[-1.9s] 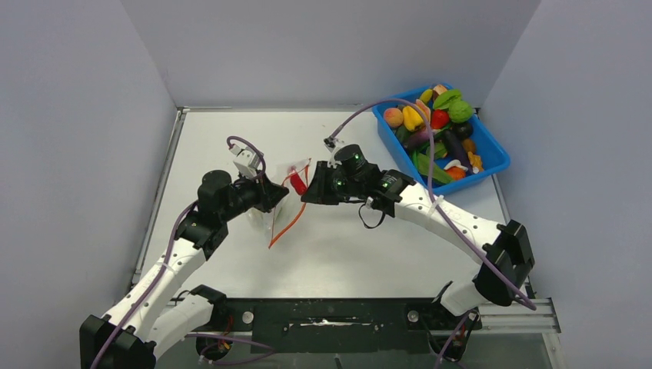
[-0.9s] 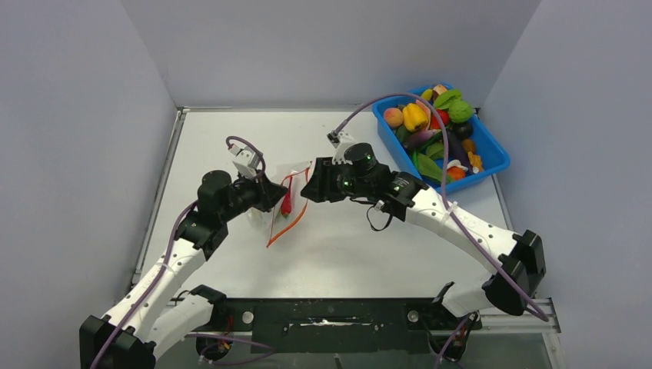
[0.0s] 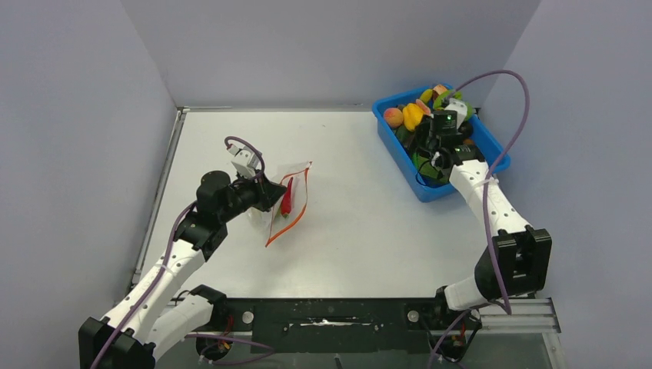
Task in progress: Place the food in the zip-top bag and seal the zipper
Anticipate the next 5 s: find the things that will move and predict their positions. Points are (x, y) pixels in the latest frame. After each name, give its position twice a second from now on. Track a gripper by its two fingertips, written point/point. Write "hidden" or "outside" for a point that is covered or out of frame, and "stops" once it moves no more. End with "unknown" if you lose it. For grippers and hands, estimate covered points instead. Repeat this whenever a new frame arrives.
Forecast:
light purple eggplant: (421, 138) (421, 138) (421, 135) (421, 134) (423, 132) (428, 124) (417, 123) (362, 159) (319, 195) (306, 212) (297, 218)
robot's right gripper: (416, 144)/(430, 149) (420, 141)/(428, 154) (411, 138)/(416, 152) (411, 135)/(416, 146) (415, 137)/(418, 144) (425, 131)/(431, 137) (403, 138)/(411, 141) (357, 172)/(364, 171) (318, 215)/(324, 213) (305, 230)/(311, 229) (300, 236)/(306, 237)

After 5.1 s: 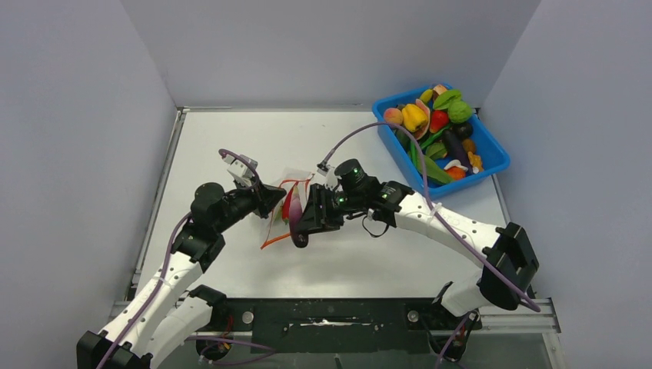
light purple eggplant: (296, 217) (300, 203) (284, 212) (283, 212) (282, 212) (282, 206) (286, 201) (293, 202) (294, 202) (290, 196) (287, 191)
robot's left gripper: (285, 190)/(285, 190) (286, 191)/(286, 191) (287, 192)/(287, 192) (287, 192)/(287, 192) (286, 191)/(286, 191) (260, 164)/(260, 164) (275, 182)/(279, 183) (284, 185)/(286, 186) (289, 184)/(295, 187) (292, 185)/(296, 187) (266, 170)/(266, 170)
robot's right gripper: (298, 231)/(305, 231) (297, 211)/(306, 213) (296, 194)/(308, 199) (303, 195)/(315, 197) (300, 201)/(309, 202) (302, 183)/(302, 183) (317, 191)/(317, 191) (320, 189)/(320, 189) (320, 189)/(320, 189) (320, 188)/(320, 188) (305, 178)/(305, 178)

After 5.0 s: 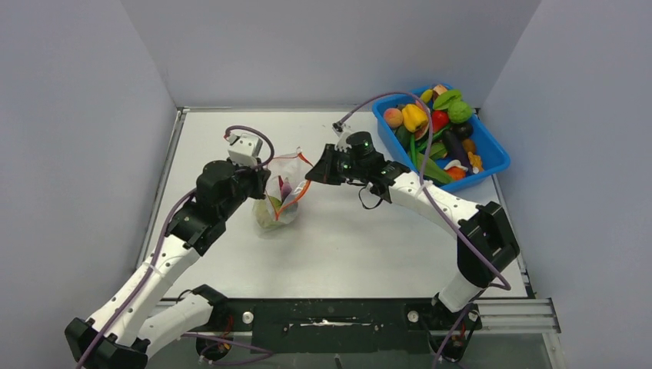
red chili pepper: (281, 193) (286, 203) (286, 207) stops
light purple eggplant: (286, 191) (289, 199) stops
peach: (393, 117) (393, 117) (393, 117) (393, 117) (393, 117) (393, 117) (393, 117) (395, 119) (402, 128) (408, 139) (395, 152)
robot's left gripper: (269, 171)/(269, 171) (281, 188)/(281, 188) (287, 187)/(287, 187) (284, 188)/(284, 188) stops
robot's right gripper: (307, 178)/(307, 178) (315, 184)/(316, 184) (324, 177)/(336, 177) (375, 152)/(393, 153) (397, 127)/(421, 130) (393, 115)/(416, 119) (384, 110)/(406, 113) (388, 113)/(404, 115) (397, 119)/(413, 121) (402, 133)/(419, 136) (386, 145)/(404, 145)

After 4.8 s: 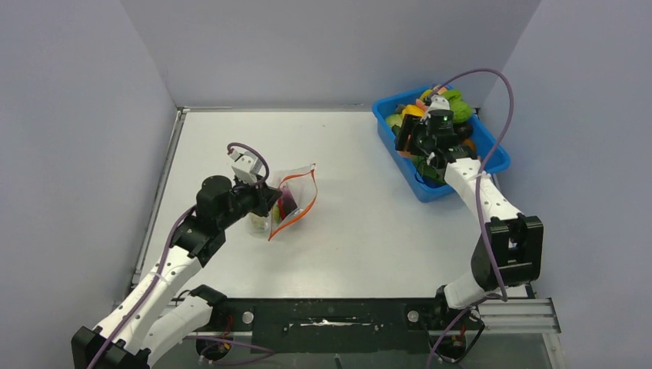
peach: (405, 148) (380, 158) (333, 177) (318, 183) (305, 189) (291, 205) (284, 209) stops
robot's right gripper: (398, 141)/(415, 144) (366, 153)/(383, 151) (328, 180)/(342, 171) (303, 193)/(316, 182) (298, 193)/(311, 182) (294, 195)/(312, 181) (302, 190)/(321, 176) (353, 152)/(378, 146) (415, 139)/(435, 139) (448, 137)/(463, 136) (449, 142)/(465, 138)

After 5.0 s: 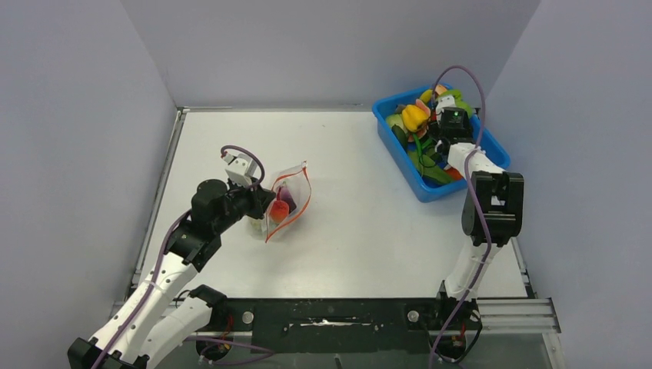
dark eggplant: hidden hidden hidden hidden hidden (423, 126) (395, 144) (342, 185) (311, 208) (303, 210) (301, 208)
robot's left gripper: (274, 192)/(274, 192) (274, 192)/(274, 192) (274, 193)/(274, 193) (274, 193)/(274, 193) (275, 194)/(275, 194) (275, 194)/(275, 194) (280, 195)/(280, 195) (283, 195)/(283, 195) stops
robot's right gripper: (449, 142)/(466, 137) (446, 145)/(461, 140) (447, 144)/(459, 140) (446, 135)/(460, 132) (444, 126)/(460, 124) (427, 120)/(444, 117) (385, 142)/(399, 132) (335, 194)/(339, 175) (309, 221)/(308, 201) (300, 221)/(297, 203) (301, 220)/(297, 204)

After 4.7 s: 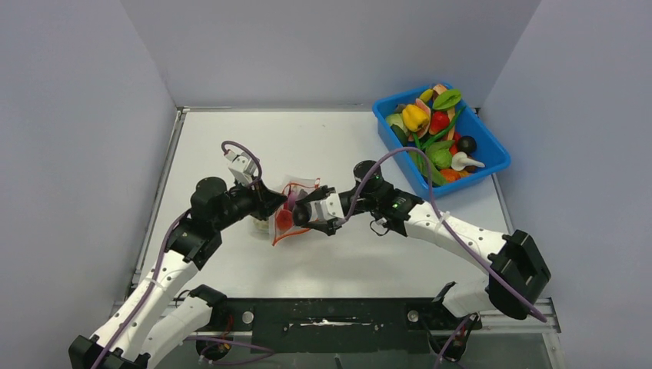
clear zip-top bag with orange zipper: (285, 210) (288, 207) (290, 204) (292, 204) (294, 206) (295, 206) (294, 205) (288, 199) (283, 195) stops
dark eggplant: (302, 211) (300, 205) (299, 199) (298, 199) (298, 201) (298, 200) (297, 199) (287, 198) stops
robot's left gripper: (286, 196)/(286, 196) (288, 198)/(288, 198) (288, 199)/(288, 199) (287, 197)/(287, 197) (287, 196)/(287, 196) (286, 195)/(286, 195) (287, 193)/(287, 193) (287, 191)/(287, 191) (262, 165)/(262, 165) (281, 187)/(281, 187) (283, 184)/(283, 184)
robot's right gripper: (300, 223)/(296, 206) (300, 218)/(295, 203) (298, 208)/(295, 193) (298, 208)/(295, 188) (311, 209)/(312, 187) (316, 178)/(331, 162) (325, 190)/(338, 190) (316, 197)/(320, 197) (291, 171)/(291, 171) (311, 176)/(311, 176) (323, 165)/(334, 164)

